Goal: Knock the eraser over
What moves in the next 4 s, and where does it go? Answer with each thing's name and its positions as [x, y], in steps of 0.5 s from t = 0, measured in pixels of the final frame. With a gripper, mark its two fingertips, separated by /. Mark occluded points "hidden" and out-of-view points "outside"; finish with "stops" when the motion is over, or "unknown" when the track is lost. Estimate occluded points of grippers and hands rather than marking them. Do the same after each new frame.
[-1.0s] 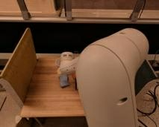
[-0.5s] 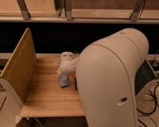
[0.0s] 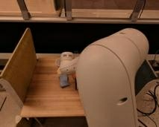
robot's right gripper: [58, 73]/[73, 66] [58, 73]/[73, 66] [59, 73]/[72, 66] [61, 70]/[67, 68] [62, 73]/[63, 72] [59, 79]/[60, 79] [61, 86]/[62, 86] [63, 89]/[64, 88] [70, 96]/[71, 96]

